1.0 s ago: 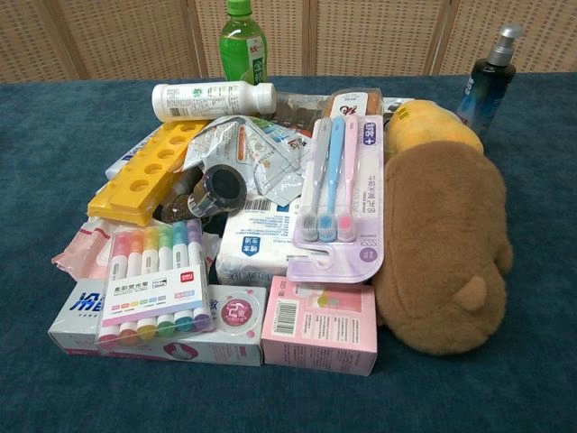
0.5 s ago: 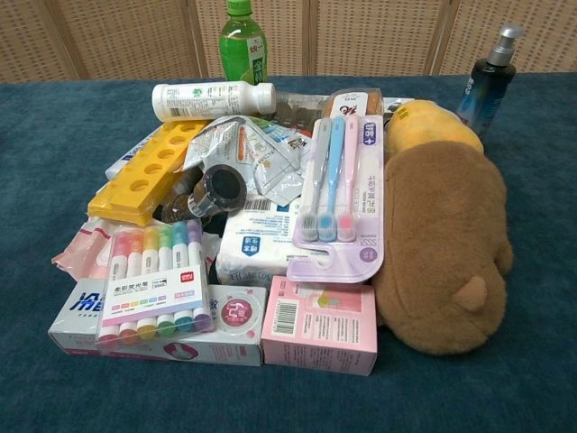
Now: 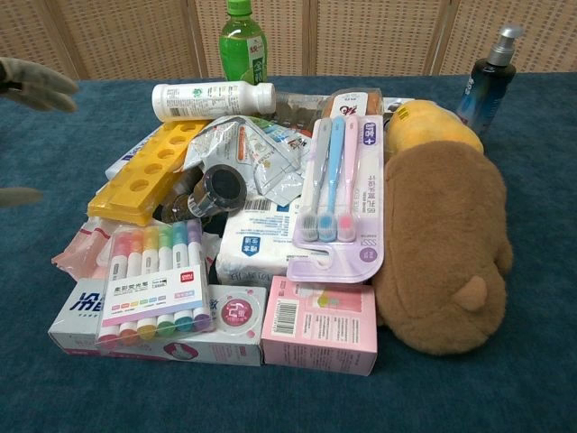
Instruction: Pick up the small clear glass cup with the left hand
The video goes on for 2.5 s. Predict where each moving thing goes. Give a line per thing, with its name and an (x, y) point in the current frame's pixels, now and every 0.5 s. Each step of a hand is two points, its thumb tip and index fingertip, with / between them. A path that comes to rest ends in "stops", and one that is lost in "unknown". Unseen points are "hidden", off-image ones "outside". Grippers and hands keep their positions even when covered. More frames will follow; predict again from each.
small clear glass cup with dark lid: (206, 196) (206, 196) (207, 192) (162, 124) (82, 21) (56, 4)
toothbrush pack: (340, 198) (340, 198) (334, 204) (333, 209) stops
left robot hand: (41, 195)/(76, 88) (173, 229)/(208, 139) (222, 216)/(235, 160) (210, 150)/(214, 117) outside outside

